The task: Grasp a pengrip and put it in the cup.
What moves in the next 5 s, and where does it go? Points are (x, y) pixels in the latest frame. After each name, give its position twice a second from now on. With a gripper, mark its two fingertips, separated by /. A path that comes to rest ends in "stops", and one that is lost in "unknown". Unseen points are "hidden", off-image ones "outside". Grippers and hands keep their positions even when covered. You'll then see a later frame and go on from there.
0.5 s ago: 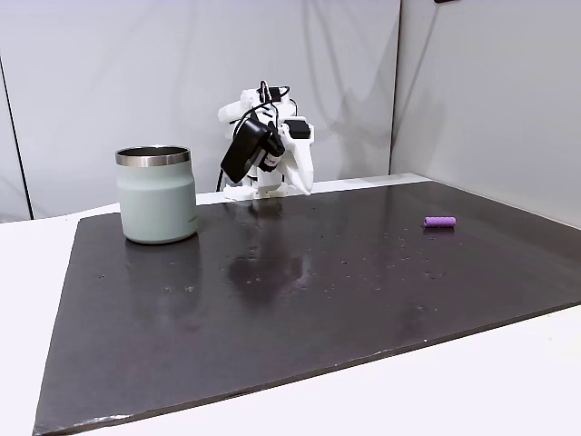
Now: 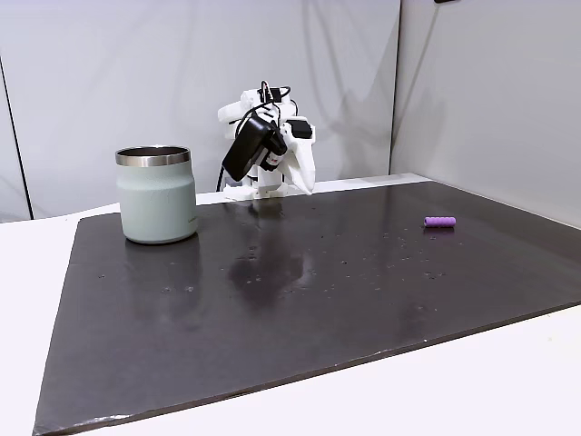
purple pen grip: (440, 222) (440, 222) (440, 222) (440, 222) (440, 222) (440, 222) (440, 222) (440, 222) (440, 222) (432, 218) (422, 213)
white robot gripper: (308, 193)/(310, 193) (329, 198)/(332, 198) (350, 203)/(353, 203) (397, 208)/(399, 208) (418, 211)/(421, 211) (427, 210)/(434, 211) (432, 208)/(445, 209) (438, 205)/(457, 208) (436, 218)/(455, 224) (429, 217)/(442, 222) (420, 213)/(425, 216)

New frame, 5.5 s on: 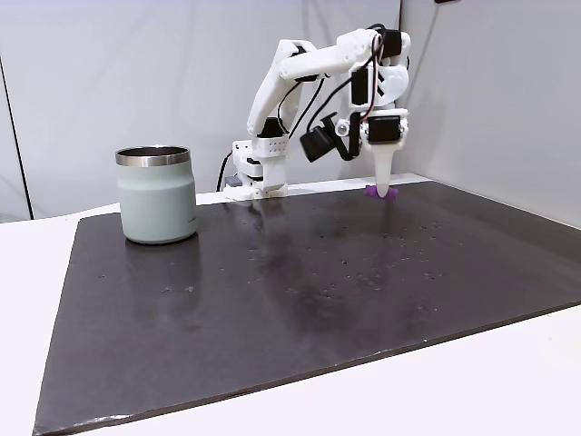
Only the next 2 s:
purple pen grip: (381, 192) (291, 147) (206, 128) (168, 125) (146, 125)
white robot gripper: (380, 193)/(382, 196) (291, 147)/(291, 151) (207, 127)/(204, 131) (169, 125)/(166, 129) (148, 125)/(145, 129)

